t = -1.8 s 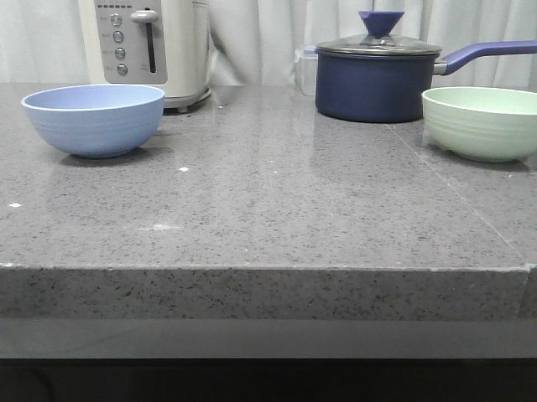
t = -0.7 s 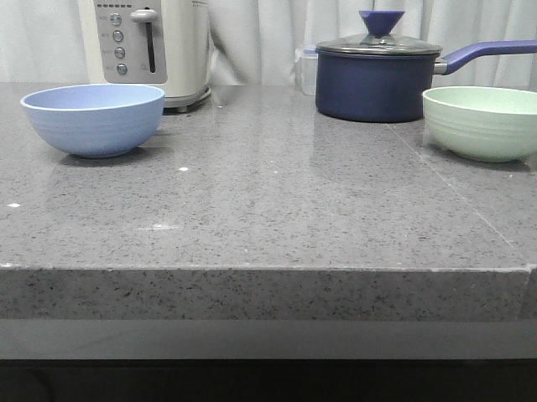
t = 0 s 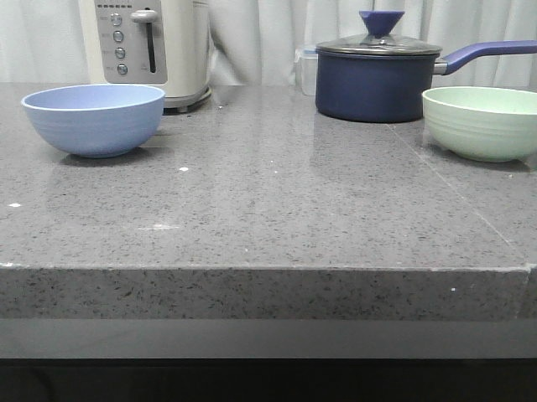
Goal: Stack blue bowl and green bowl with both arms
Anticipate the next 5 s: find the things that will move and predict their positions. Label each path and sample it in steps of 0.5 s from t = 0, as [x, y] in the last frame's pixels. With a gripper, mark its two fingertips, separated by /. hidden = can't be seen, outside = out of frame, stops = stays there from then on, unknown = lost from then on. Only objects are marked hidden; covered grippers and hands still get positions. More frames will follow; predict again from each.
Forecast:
green bowl: [488, 123] [488, 123] [488, 123] [488, 123] [488, 123] [487, 123] [485, 118] [411, 101] [326, 110] [276, 118] [279, 126]
robot's right gripper: outside outside outside outside outside [530, 104]/outside outside [428, 67]/[433, 69] [315, 88]/[319, 88] [317, 99]/[325, 100] [309, 69]/[341, 74]

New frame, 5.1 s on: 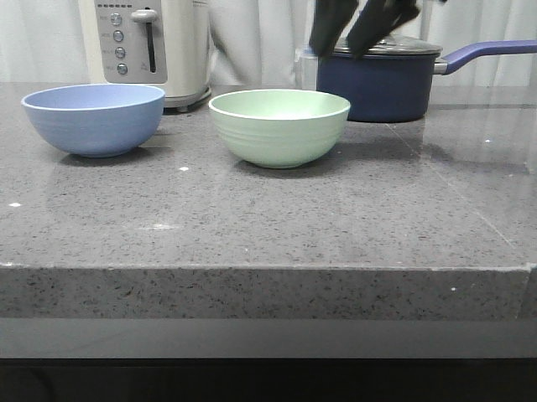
blue bowl: [94, 120] [94, 120] [94, 120] [94, 120] [94, 120] [94, 120] [94, 120] [94, 120] [96, 112] [162, 52] [223, 29]
robot's left gripper: outside outside outside outside outside outside outside/[36, 67] [19, 96]/[57, 89] [39, 103]/[43, 102] [104, 19]/[107, 18] [207, 16]/[209, 15]
robot's right gripper: [319, 34]/[351, 40] [422, 47]/[455, 50] [371, 95]/[371, 95] [364, 112]/[364, 112] stops

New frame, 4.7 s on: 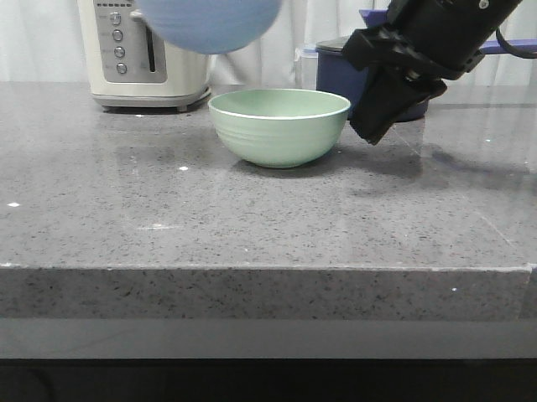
blue bowl: [209, 13] [233, 41] [257, 68] [276, 90] stops
robot's left gripper: outside [219, 37]/[221, 37] [221, 48]/[223, 48] [210, 48]/[240, 41] outside outside outside outside outside outside outside
robot's right gripper: [363, 110]/[363, 110] [363, 110]/[363, 110] [363, 110]/[363, 110] [363, 110]/[363, 110] [363, 110]/[363, 110] [363, 110]/[363, 110] [364, 113]/[364, 113] [487, 3]/[487, 3] outside outside outside

